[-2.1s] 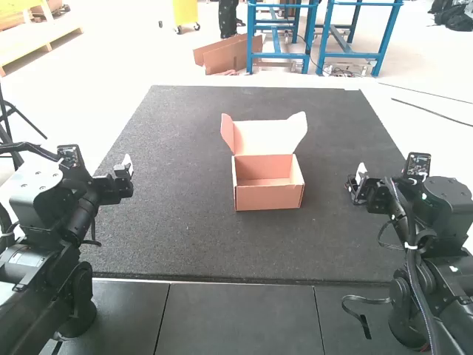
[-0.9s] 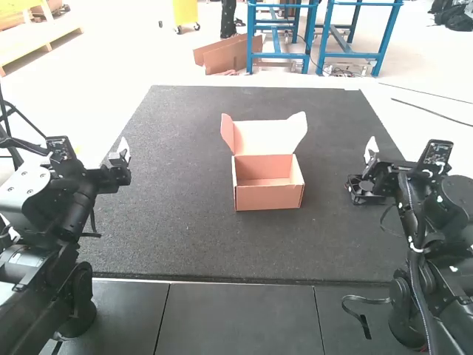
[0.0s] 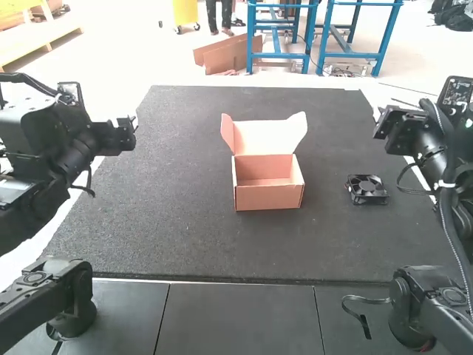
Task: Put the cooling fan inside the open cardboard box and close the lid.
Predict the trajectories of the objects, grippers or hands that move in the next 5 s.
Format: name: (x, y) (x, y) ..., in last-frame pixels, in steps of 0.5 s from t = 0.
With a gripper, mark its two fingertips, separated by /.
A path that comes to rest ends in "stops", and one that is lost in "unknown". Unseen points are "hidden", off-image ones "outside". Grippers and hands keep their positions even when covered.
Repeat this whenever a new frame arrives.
robot's left gripper: (90, 120)/(132, 116) (101, 135)/(141, 132) (104, 133)/(143, 131) (110, 140)/(149, 140) (113, 139)/(151, 142) (113, 142)/(151, 146) (112, 138)/(151, 142) (110, 131)/(149, 135) stops
robot's right gripper: (381, 106)/(426, 110) (372, 116)/(413, 125) (392, 143)/(436, 146) (384, 144)/(423, 143) (376, 168)/(410, 166) (380, 174)/(414, 176) (382, 175)/(415, 178) (383, 183)/(416, 185) stops

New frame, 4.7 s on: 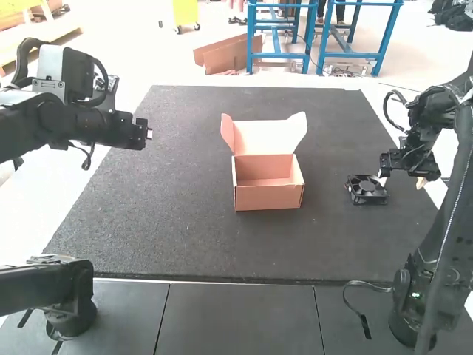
black cooling fan: (367, 189) (367, 189) (369, 189) (370, 189) (368, 171) (351, 139) (293, 132) (269, 142) (267, 157) (267, 172) (268, 179)
robot's left gripper: (108, 130)/(148, 134) (108, 131)/(148, 134) (108, 131)/(148, 135) (108, 133)/(147, 137) (108, 136)/(147, 140) (111, 135)/(150, 139) (111, 132)/(150, 136) (111, 128)/(150, 132) (111, 128)/(150, 132) (112, 127)/(151, 131) (117, 124)/(155, 128)
robot's right gripper: (384, 183)/(416, 185) (382, 188)/(414, 189) (384, 190)/(402, 192) (385, 190)/(385, 190) (387, 178)/(387, 178) (372, 142)/(372, 142) (309, 133)/(309, 133) (286, 144)/(286, 144) (280, 158)/(280, 158) (284, 164)/(284, 164) (267, 145)/(295, 150)

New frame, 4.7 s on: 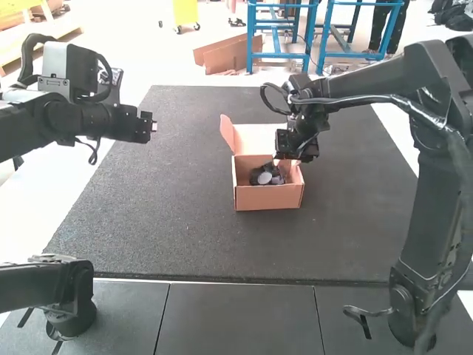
robot's left gripper: (113, 122)/(152, 126) (121, 126)/(158, 129) (147, 127)/(182, 131) (161, 122)/(194, 125) (174, 121)/(205, 124) (185, 121)/(215, 124) (201, 118)/(231, 120) (205, 122)/(234, 124) stops
robot's right gripper: (277, 162)/(291, 163) (281, 121)/(309, 128) (304, 114)/(334, 119) (313, 101)/(342, 106) (305, 103)/(332, 109) (300, 110)/(327, 116) (298, 111)/(324, 117) (301, 112)/(317, 117) (303, 115)/(312, 118) (303, 116)/(308, 117) (299, 117)/(299, 117)

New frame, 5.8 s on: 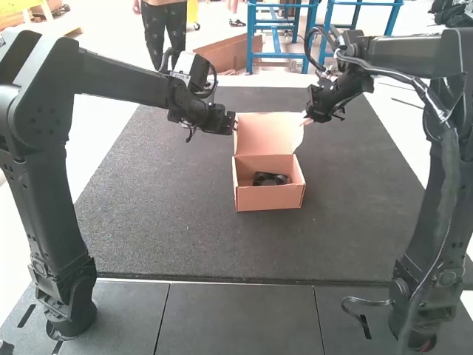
robot's left gripper: (204, 125)/(233, 128) (203, 128)/(232, 130) (202, 138)/(231, 142) (204, 148)/(233, 151) (208, 152)/(236, 154) (204, 161)/(232, 163) (193, 142)/(223, 145) (183, 114)/(216, 116) (192, 103)/(224, 105) (204, 107)/(234, 110) (208, 112)/(239, 116)
robot's right gripper: (300, 123)/(300, 123) (297, 134)/(297, 134) (299, 143)/(299, 143) (297, 151)/(297, 151) (299, 158)/(299, 158) (305, 174)/(305, 174) (290, 169)/(316, 174) (304, 142)/(334, 148) (347, 119)/(382, 122) (352, 126)/(388, 128) (356, 130)/(391, 132)

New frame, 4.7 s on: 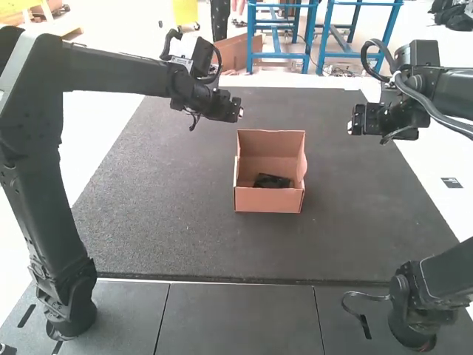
cardboard box with hinged lid: (270, 171) (270, 171) (270, 175) (269, 180) (269, 184) stops
robot's left gripper: (207, 111)/(238, 114) (210, 114)/(240, 118) (222, 127)/(252, 132) (218, 142)/(248, 148) (221, 159)/(250, 167) (216, 161)/(245, 169) (188, 63)/(221, 69) (141, 58)/(181, 63) (117, 101)/(159, 107) (118, 137)/(158, 143) (106, 149)/(145, 150)
robot's right gripper: (353, 130)/(388, 132) (356, 130)/(391, 132) (356, 130)/(391, 132) (354, 130)/(390, 131) (352, 132)/(387, 133) (352, 133)/(387, 135) (354, 99)/(389, 103) (359, 108)/(397, 110) (376, 112)/(419, 113) (377, 145)/(420, 146) (372, 160)/(414, 160)

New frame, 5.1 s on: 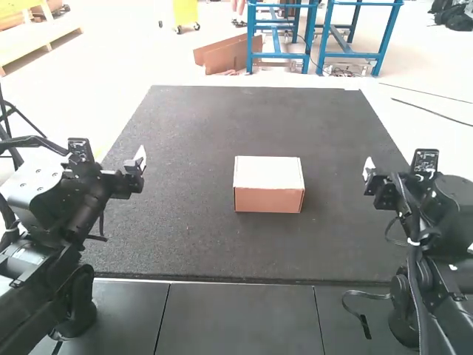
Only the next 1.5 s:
robot's left gripper: (102, 152)/(141, 152) (83, 163)/(122, 157) (75, 165)/(116, 160) (82, 165)/(124, 161)

